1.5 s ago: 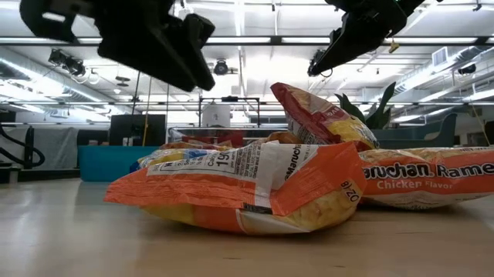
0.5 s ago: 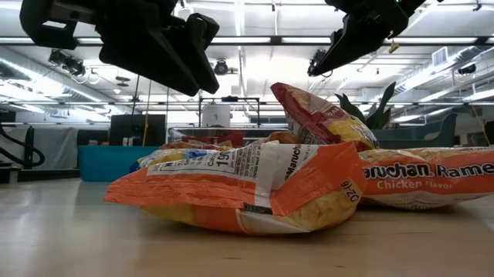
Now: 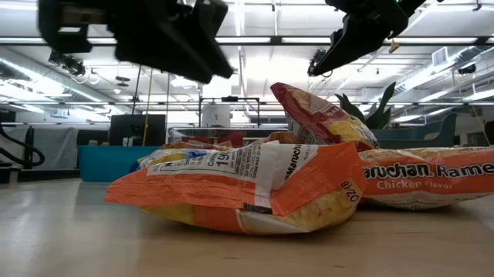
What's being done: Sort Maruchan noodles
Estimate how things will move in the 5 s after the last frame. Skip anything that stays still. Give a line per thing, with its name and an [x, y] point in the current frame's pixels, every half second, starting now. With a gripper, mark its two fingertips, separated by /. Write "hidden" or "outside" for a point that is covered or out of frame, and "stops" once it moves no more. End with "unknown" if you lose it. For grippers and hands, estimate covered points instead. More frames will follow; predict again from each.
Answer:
dark red ramen packet: [324, 122] [324, 122] [324, 122] [324, 122] [324, 122] [325, 122] [317, 109] [304, 86] [289, 74] [270, 101] [268, 121]
robot's left gripper: [232, 74]/[213, 79] [276, 63]/[269, 68] [276, 67]/[269, 68] [284, 71]/[267, 82] [298, 83]/[281, 97] [299, 90]/[283, 105] [294, 95]/[288, 100] [304, 47]/[303, 48] [280, 35]/[280, 35] [263, 74]/[263, 75] [266, 100]/[266, 100]
robot's right gripper: [321, 68]/[316, 72] [314, 72]/[313, 71] [324, 73]/[327, 67] [335, 58]/[338, 56] [348, 35]/[339, 41] [361, 25]/[352, 33] [358, 29]/[350, 37] [356, 34]/[348, 41] [352, 40]/[345, 46] stops

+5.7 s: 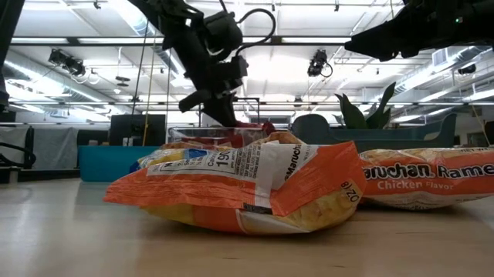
dark red ramen packet: [198, 155] [198, 155] [198, 155] [198, 155] [198, 155] [198, 155] [199, 153] [197, 130] [208, 90] [214, 102] [218, 127]
robot's left gripper: [235, 128]/[234, 130] [231, 108]/[226, 108] [199, 115]/[191, 114] [192, 112]/[186, 115] [189, 133]/[181, 139] [188, 139]/[181, 146] [183, 145]/[182, 146] [194, 102]/[194, 103] [204, 54]/[204, 54] [224, 71]/[224, 71] [210, 116]/[210, 116]

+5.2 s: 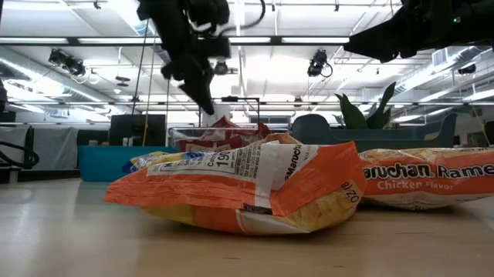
red and yellow ramen packet: [274, 153] [274, 154] [273, 154] [272, 155] [272, 156] [272, 156] [272, 157] [276, 147] [281, 128] [262, 105] [254, 102]
robot's left gripper: [213, 113]/[213, 113] [262, 109]/[260, 109] [226, 151]/[209, 152] [227, 167]/[212, 170] [223, 168]/[213, 168] [227, 167]/[221, 168] [227, 166]/[225, 167] [242, 145]/[242, 145] [263, 96]/[263, 96] [249, 53]/[249, 53] [247, 78]/[247, 78]

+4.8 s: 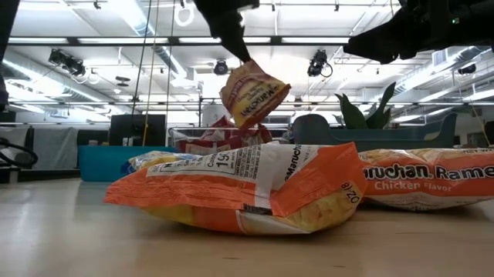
red and yellow ramen packet: [254, 94] [253, 113] [249, 129] [247, 132] [247, 132] [261, 141] stops
robot's left gripper: [250, 64]/[250, 64] [252, 98]/[252, 98] [250, 126]/[250, 127] [236, 129]/[237, 131] [251, 116]/[252, 113] [253, 106]/[253, 104] [195, 104]/[185, 92] [138, 160]/[129, 155] [133, 162]/[122, 163] [149, 168]/[139, 171] [154, 172]/[154, 173]

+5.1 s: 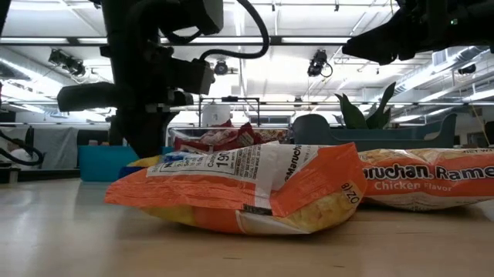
blue soy sauce ramen packet: [171, 172] [202, 139] [243, 117] [278, 96] [293, 80] [294, 75] stops
robot's left gripper: [155, 170]/[155, 171] [194, 109]/[194, 109] [239, 83]/[239, 83] [271, 61]/[271, 61] [285, 49]/[285, 49] [289, 40]/[289, 40] stops

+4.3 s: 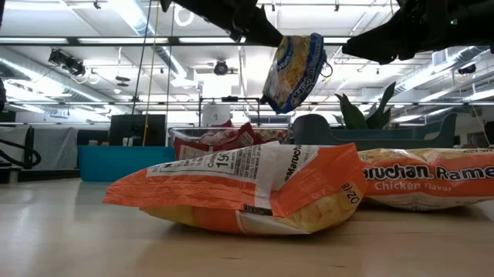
blue soy sauce ramen packet: [294, 73] [293, 74] [293, 74] [292, 75] [292, 73] [297, 67] [317, 79] [343, 109] [344, 123] [344, 128] [344, 129]
robot's left gripper: [288, 44]/[288, 43] [288, 43]/[288, 43] [288, 44]/[288, 44] [288, 44]/[288, 44] [288, 44]/[288, 44] [295, 35]/[295, 35] [312, 52]/[313, 52] [332, 87]/[332, 87] [332, 101]/[336, 102] [292, 90]/[293, 90] [278, 123]/[273, 121]
robot's right gripper: [347, 44]/[342, 50] [347, 44]/[342, 50] [347, 44]/[342, 50] [347, 44]/[342, 50] [347, 44]/[342, 50] [347, 41]/[342, 47] [354, 29]/[352, 33] [359, 36]/[359, 38] [360, 38]/[361, 40] [360, 38]/[360, 40] [357, 44]/[357, 46]

